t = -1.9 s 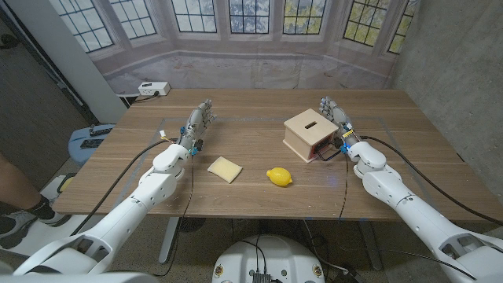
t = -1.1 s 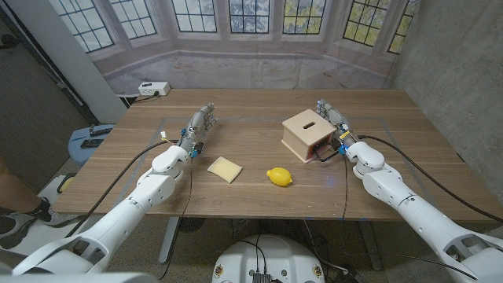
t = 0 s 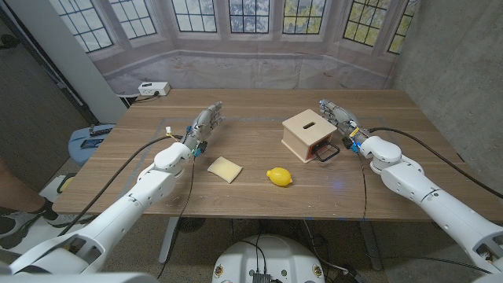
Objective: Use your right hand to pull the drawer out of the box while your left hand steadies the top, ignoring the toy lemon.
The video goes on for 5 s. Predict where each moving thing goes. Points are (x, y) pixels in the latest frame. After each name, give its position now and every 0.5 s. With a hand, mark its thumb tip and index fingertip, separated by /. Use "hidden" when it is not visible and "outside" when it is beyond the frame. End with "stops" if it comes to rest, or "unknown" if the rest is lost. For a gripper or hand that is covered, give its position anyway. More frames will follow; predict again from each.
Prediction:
left robot hand: (222, 118)/(221, 102) (227, 117)/(227, 101) (233, 116)/(235, 100) (239, 114)/(243, 99) (244, 113)/(250, 100) (249, 113)/(255, 100) (255, 112)/(261, 101) (260, 113)/(266, 103) (265, 115)/(270, 105) (268, 115)/(272, 105) (270, 114)/(274, 103)
right robot hand: (321, 115)/(321, 101) (327, 119)/(327, 103) (332, 120)/(330, 105) (337, 121)/(334, 107) (342, 121)/(336, 108) (348, 121)/(338, 112) (346, 120)/(342, 116) (342, 122)/(345, 116) (341, 127)/(346, 119) (343, 132)/(347, 122) (343, 136)/(347, 127)

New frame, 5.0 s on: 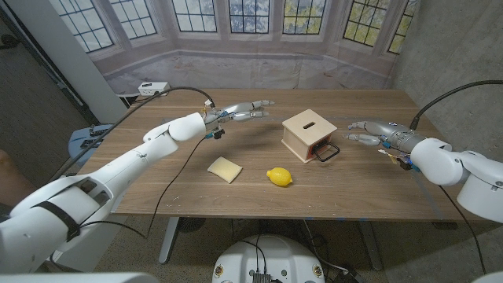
left robot hand: (270, 114)/(274, 103) (270, 113)/(276, 102) (271, 115)/(277, 105) (274, 117)/(281, 107) (277, 119)/(285, 108) (281, 120)/(288, 109) (284, 122)/(291, 111) (286, 123)/(294, 112) (286, 125)/(296, 114) stops
right robot hand: (343, 136)/(347, 127) (339, 141)/(346, 130) (335, 145)/(344, 134) (332, 149)/(340, 138) (329, 153)/(336, 142) (324, 156)/(331, 145) (320, 158)/(326, 147) (317, 160)/(322, 149) (314, 161)/(317, 152) stops

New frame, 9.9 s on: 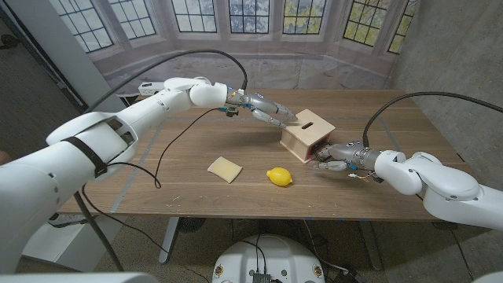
right robot hand: (314, 166)/(317, 156) (313, 166)/(317, 157) (313, 167)/(317, 157) (314, 168)/(317, 158) (316, 170)/(318, 160) (317, 170)/(319, 160) (317, 170)/(320, 160) (318, 170)/(320, 160) (320, 171)/(322, 161) (322, 172)/(324, 161) (324, 174)/(326, 163)

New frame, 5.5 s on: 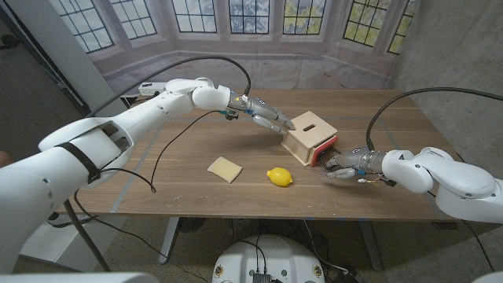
wooden drawer with red front and black handle: (316, 145) (318, 147) (321, 149) (325, 151) (330, 154) (334, 157) (337, 159) stops
right robot hand: (325, 175)/(327, 164) (328, 176)/(330, 166) (330, 178)/(332, 167) (334, 180)/(337, 170) (338, 182)/(342, 172) (343, 184)/(347, 174) (345, 186)/(350, 176) (347, 189)/(352, 178) (349, 191)/(354, 179) (348, 189)/(354, 178) (347, 185)/(352, 176)

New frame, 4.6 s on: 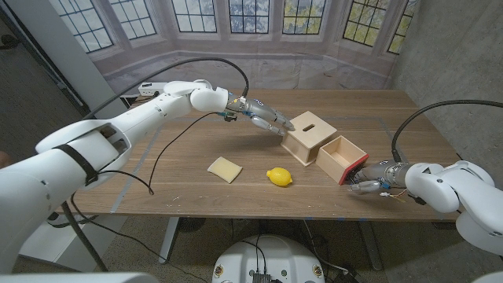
wooden box with slotted top: (308, 138) (306, 138) (304, 137) (302, 135) (299, 134) stops
wooden drawer with red front and black handle: (343, 160) (340, 158) (339, 157) (337, 156) (336, 155) stops
left robot hand: (284, 135)/(294, 130) (283, 134)/(292, 129) (281, 132)/(290, 127) (279, 129)/(288, 126) (277, 127)/(286, 124) (276, 123)/(285, 117) (274, 119)/(283, 112) (273, 117)/(280, 110) (271, 115)/(277, 106) (267, 112)/(273, 103) (263, 109)/(269, 100)
right robot hand: (348, 188)/(354, 178) (347, 185)/(351, 175) (344, 183)/(349, 173) (342, 181)/(348, 171) (340, 178)/(346, 168) (335, 176)/(342, 166) (331, 174)/(338, 164) (331, 173)/(338, 163) (334, 174)/(342, 164) (334, 169)/(344, 159) (335, 165)/(346, 155)

